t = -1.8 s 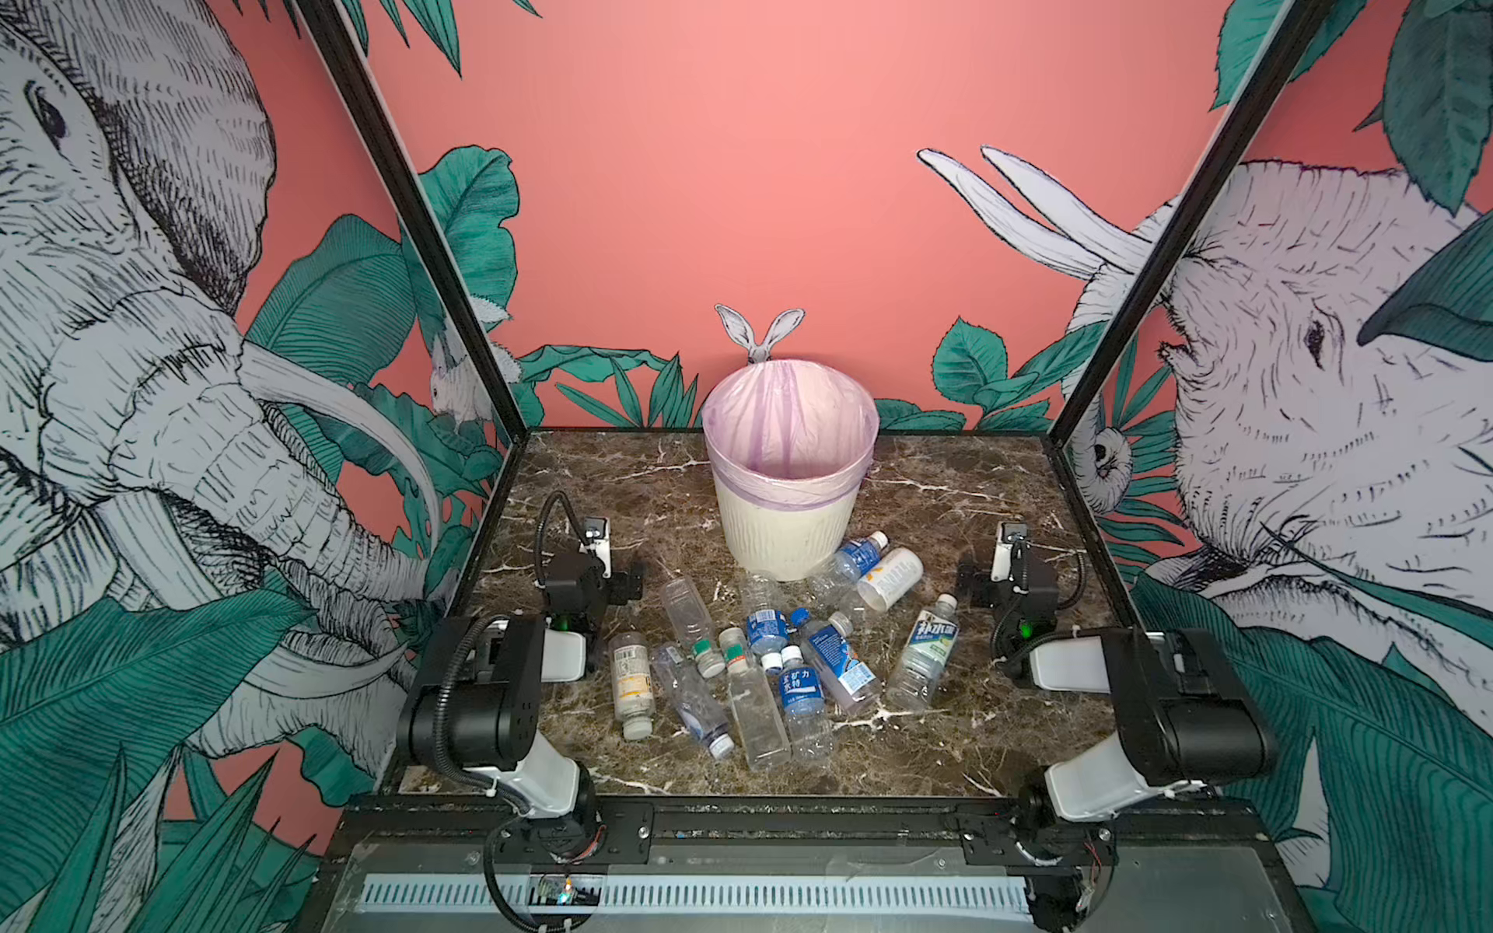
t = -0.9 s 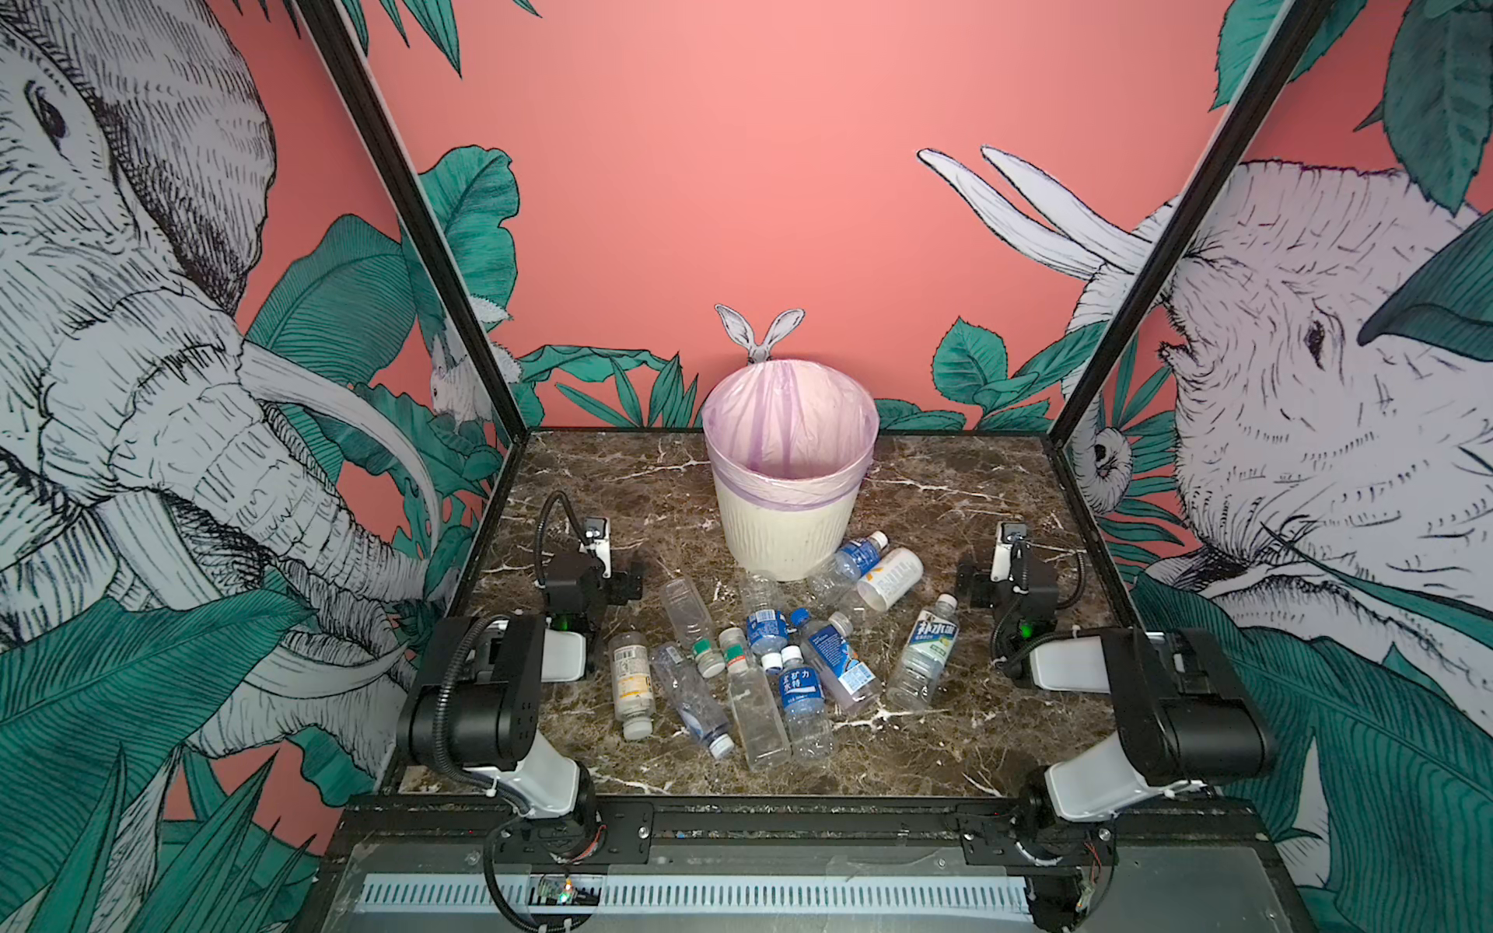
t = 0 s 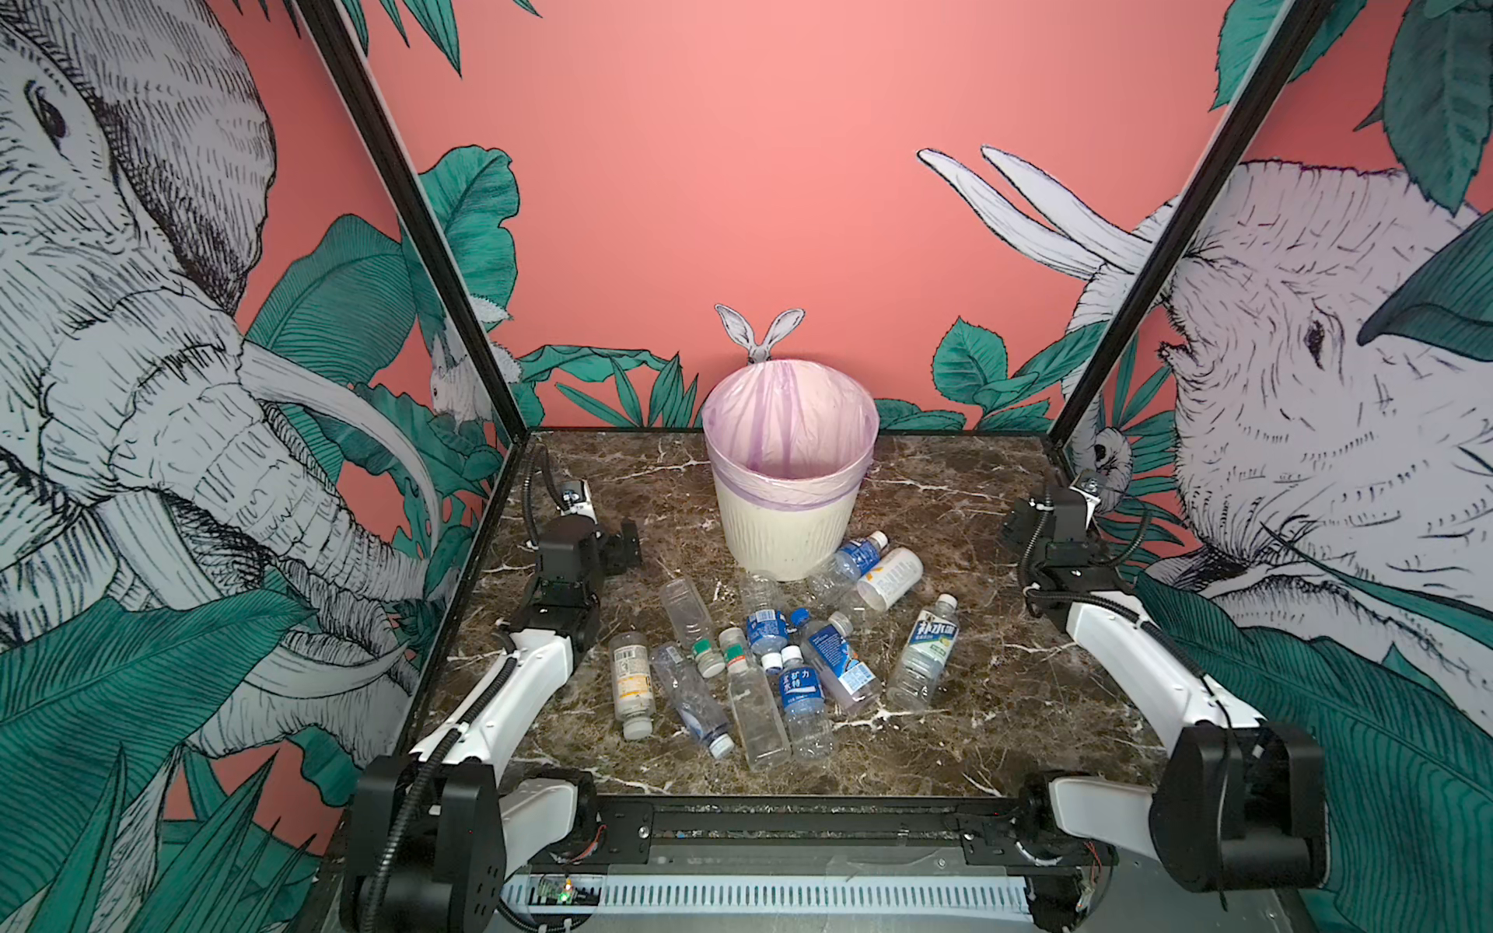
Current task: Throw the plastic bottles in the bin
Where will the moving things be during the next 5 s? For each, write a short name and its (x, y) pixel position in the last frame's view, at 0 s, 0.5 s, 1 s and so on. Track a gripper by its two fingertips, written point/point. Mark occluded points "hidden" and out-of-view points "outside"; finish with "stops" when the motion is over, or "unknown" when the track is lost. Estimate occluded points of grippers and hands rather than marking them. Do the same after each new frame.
clear bottle with green-blue label and white cap: (924, 651) (924, 651) (924, 651) (924, 651) (924, 651) (925, 650) (933, 643) (949, 617) (938, 490) (853, 397) (779, 478)
robot's left gripper: (564, 528)/(624, 520) (590, 561)/(647, 555) (609, 598)/(659, 596) (629, 616)/(677, 620) stops
robot's right gripper: (1024, 510)/(1081, 540) (958, 557)/(1014, 577) (910, 607)/(966, 625) (905, 638)/(961, 657) (901, 651)/(952, 669) (898, 663)/(944, 675) (913, 668)/(950, 676) (922, 644)/(956, 645) (919, 545)/(956, 539) (803, 334)/(867, 332) (844, 387)/(910, 381)

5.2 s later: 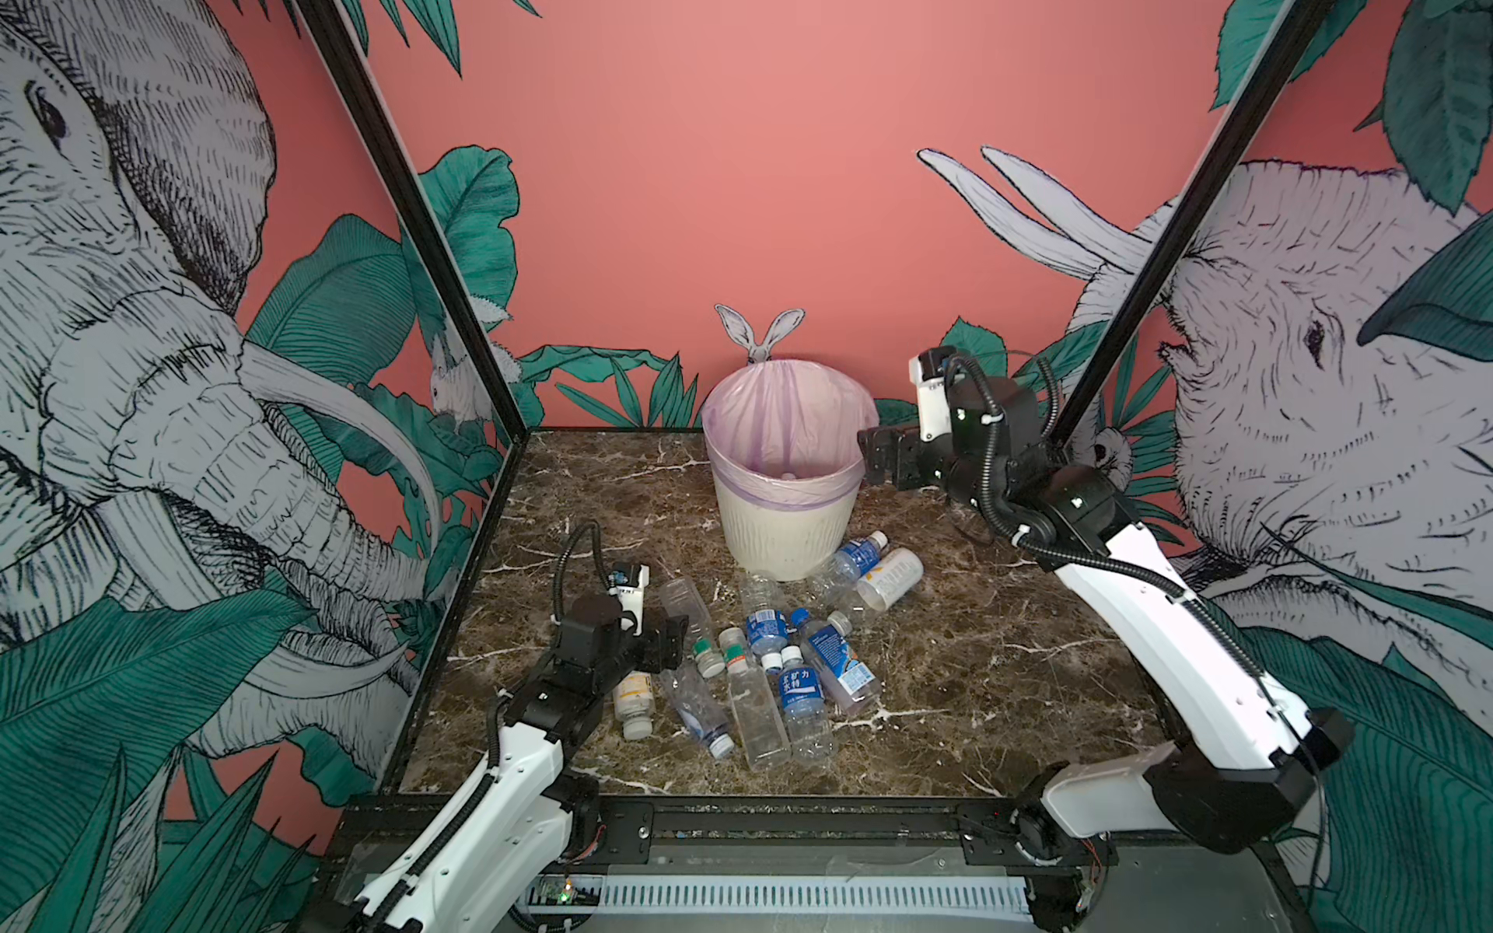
clear square bottle with green neck band: (751, 702) (751, 702) (751, 702) (751, 702) (751, 702) (751, 702) (751, 702) (751, 701) (751, 697) (764, 680) (790, 653)
robot's right gripper: (857, 437)/(921, 427) (849, 547)/(904, 533) (806, 622)/(854, 603) (753, 693)/(796, 667) (734, 715)/(776, 693) (730, 715)/(773, 694) (733, 722)/(776, 701) (738, 729)/(780, 707) (744, 720)/(778, 702) (751, 710)/(783, 693) (777, 673)/(811, 658)

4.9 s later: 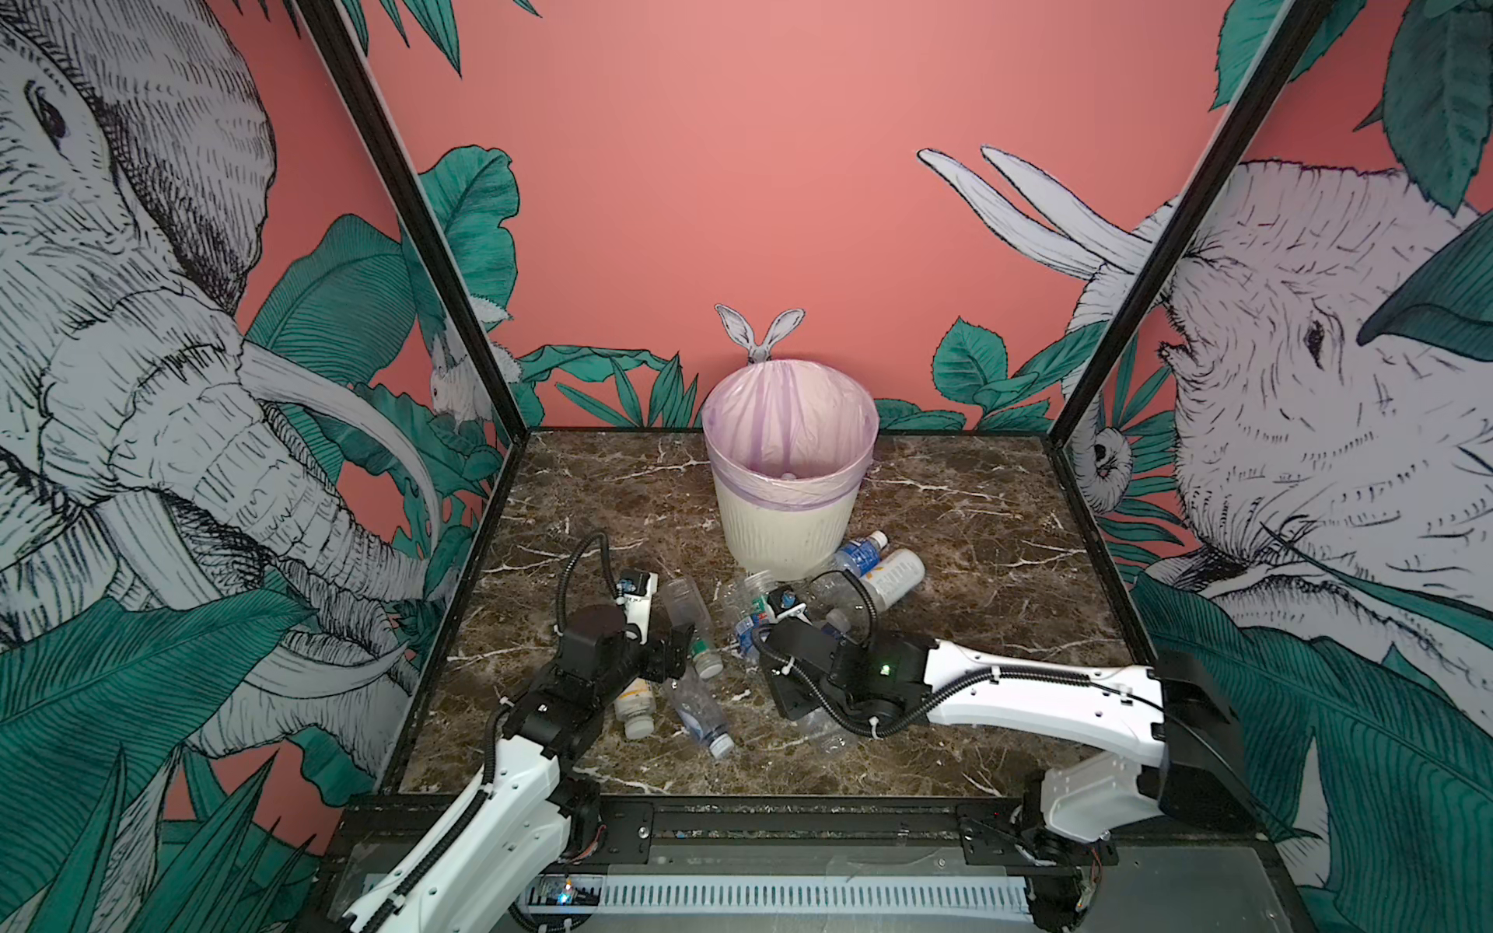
clear square bottle with green neck band: (777, 660) (842, 622) (893, 557) (912, 413) hidden hidden hidden hidden hidden hidden hidden
robot's left gripper: (642, 614)/(690, 625) (642, 616)/(691, 626) (642, 616)/(691, 626) (642, 616)/(691, 626) (633, 613)/(687, 622) (626, 607)/(683, 613) (636, 584)/(693, 588) (672, 586)/(724, 601) (686, 603)/(734, 622) stops
robot's right gripper: (769, 679)/(802, 663) (821, 645)/(855, 632) (864, 595)/(898, 581) (842, 385)/(884, 381) (777, 367)/(843, 360) (859, 436)/(929, 436) (885, 518)/(949, 530) (882, 560)/(937, 583) (869, 570)/(917, 597) (864, 572)/(909, 601) (867, 579)/(910, 608)

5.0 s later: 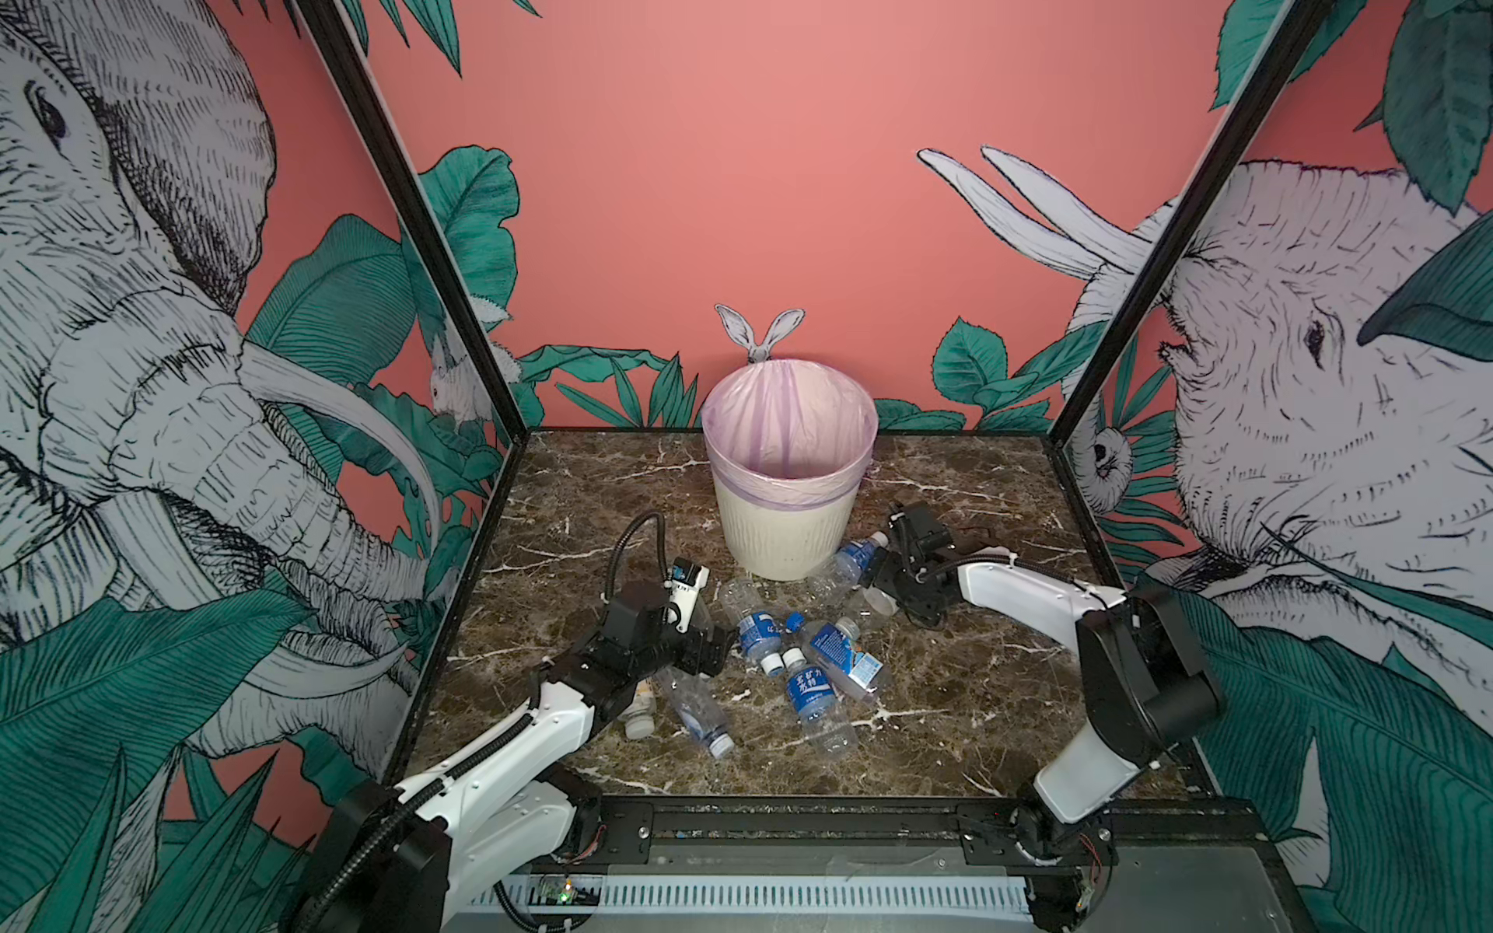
bottle with white label: (884, 592) (891, 592) (905, 596) (919, 599) (948, 588) (982, 574) (916, 377) (796, 451) (780, 453) (774, 457) (770, 460)
robot's left gripper: (689, 609)/(736, 630) (690, 610)/(736, 630) (690, 611)/(736, 632) (689, 613)/(736, 633) (689, 613)/(735, 634) (686, 614)/(733, 635) (683, 610)/(731, 630) (665, 602)/(718, 618) (653, 590)/(711, 596) (646, 601)/(704, 597) (649, 613)/(704, 606)
robot's right gripper: (867, 579)/(910, 608) (873, 580)/(909, 606) (873, 586)/(906, 608) (892, 591)/(926, 602) (916, 608)/(951, 608) (942, 564)/(981, 556) (849, 301)/(905, 300) (813, 387)/(874, 384) (875, 472)/(937, 466) (886, 568)/(944, 558) (879, 612)/(931, 599)

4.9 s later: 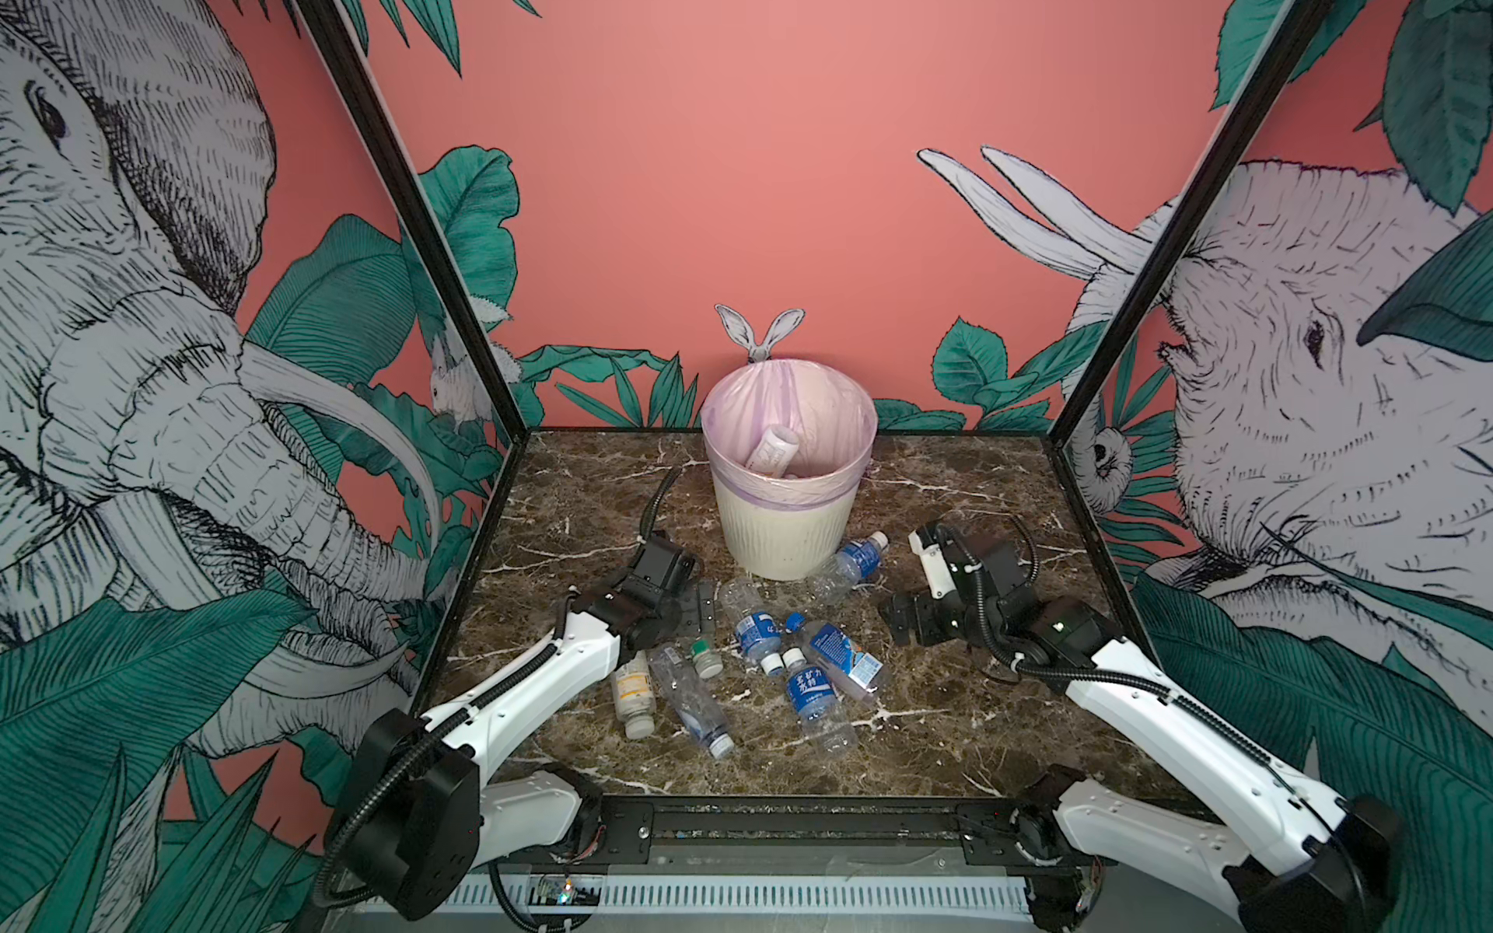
clear square bottle with green neck band: (691, 625) (691, 625) (691, 625) (690, 625) (689, 625) (683, 621) (674, 616) (656, 611) hidden hidden hidden
robot's left gripper: (648, 611)/(704, 605) (657, 614)/(708, 606) (663, 612)/(711, 600) (671, 616)/(711, 602) (676, 609)/(706, 597) (668, 590)/(699, 580) (659, 593)/(691, 591) (648, 580)/(680, 585) (690, 409)/(729, 424) (753, 322)/(813, 339) (675, 360)/(745, 380)
robot's right gripper: (879, 607)/(932, 594) (880, 620)/(932, 607) (880, 622)/(931, 609) (880, 624)/(930, 611) (878, 627)/(927, 613) (876, 629)/(925, 615) (872, 629)/(920, 614) (867, 626)/(915, 611) (867, 624)/(915, 608) (866, 617)/(916, 599) (847, 653)/(891, 627)

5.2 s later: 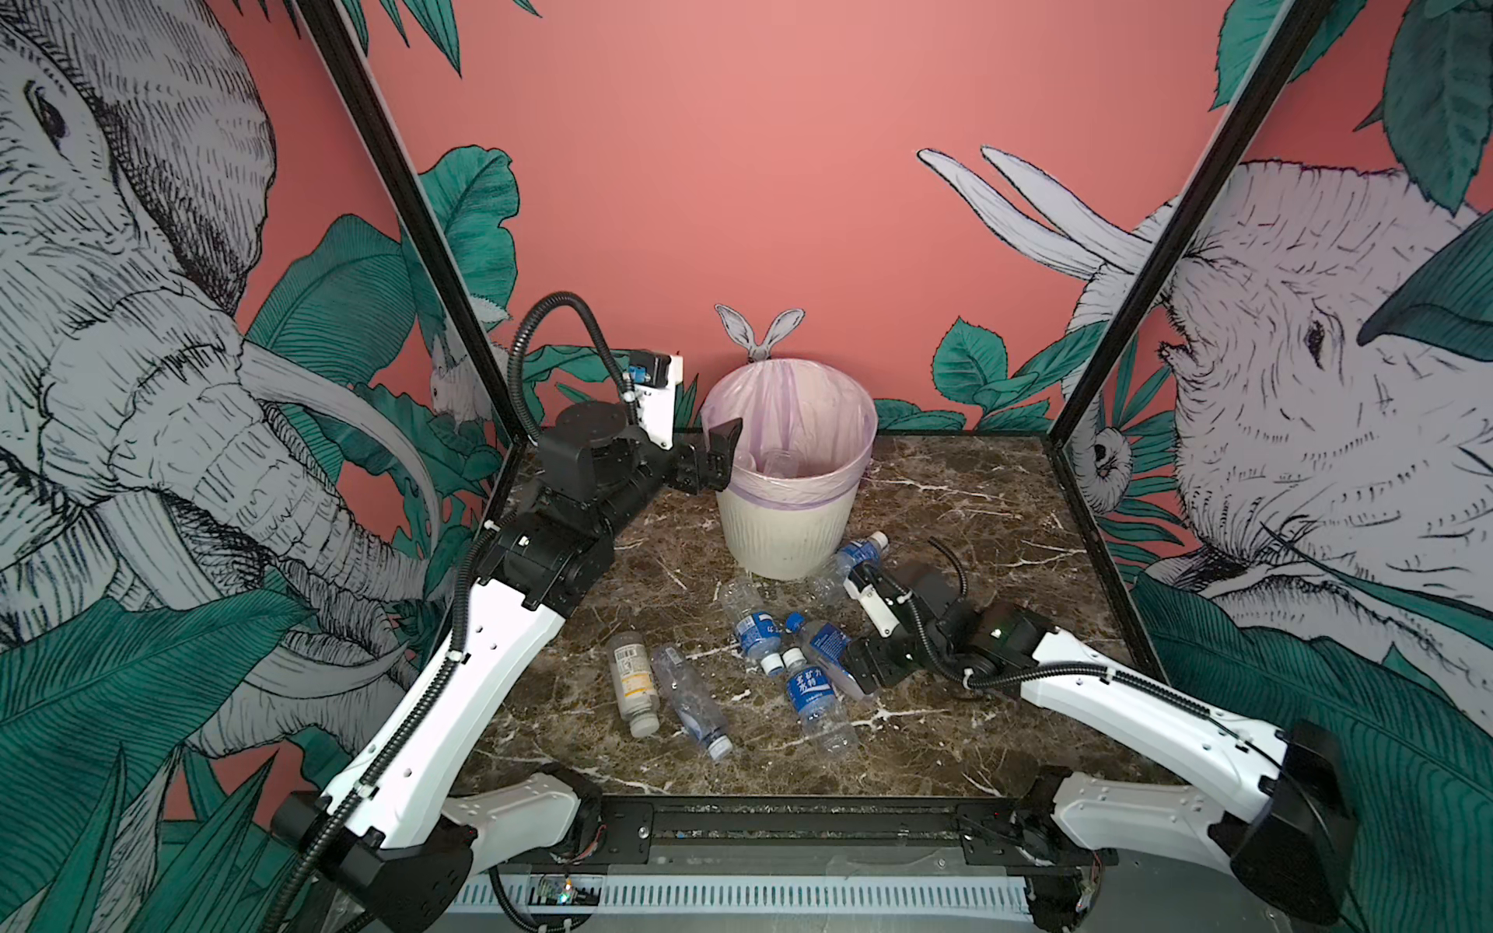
blue-capped bottle with blue label: (840, 655) (840, 655) (840, 655) (840, 655) (846, 650) (851, 645) (861, 640) (886, 634) (911, 576) (882, 373) (768, 446)
robot's left gripper: (668, 402)/(735, 421) (654, 475)/(718, 494) (656, 538)/(714, 554) (658, 574)/(714, 586) (662, 578)/(717, 588) (666, 584)/(720, 594) (667, 585)/(721, 594) (670, 589)/(722, 598) (671, 591)/(723, 600) stops
robot's right gripper: (840, 661)/(883, 634) (833, 668)/(875, 640) (826, 663)/(864, 638) (827, 663)/(862, 639) (828, 667)/(865, 643) (834, 668)/(865, 648) (847, 659)/(874, 640) (862, 652)/(890, 635) (876, 612)/(905, 595) (841, 402)/(878, 386) (792, 368)/(852, 356)

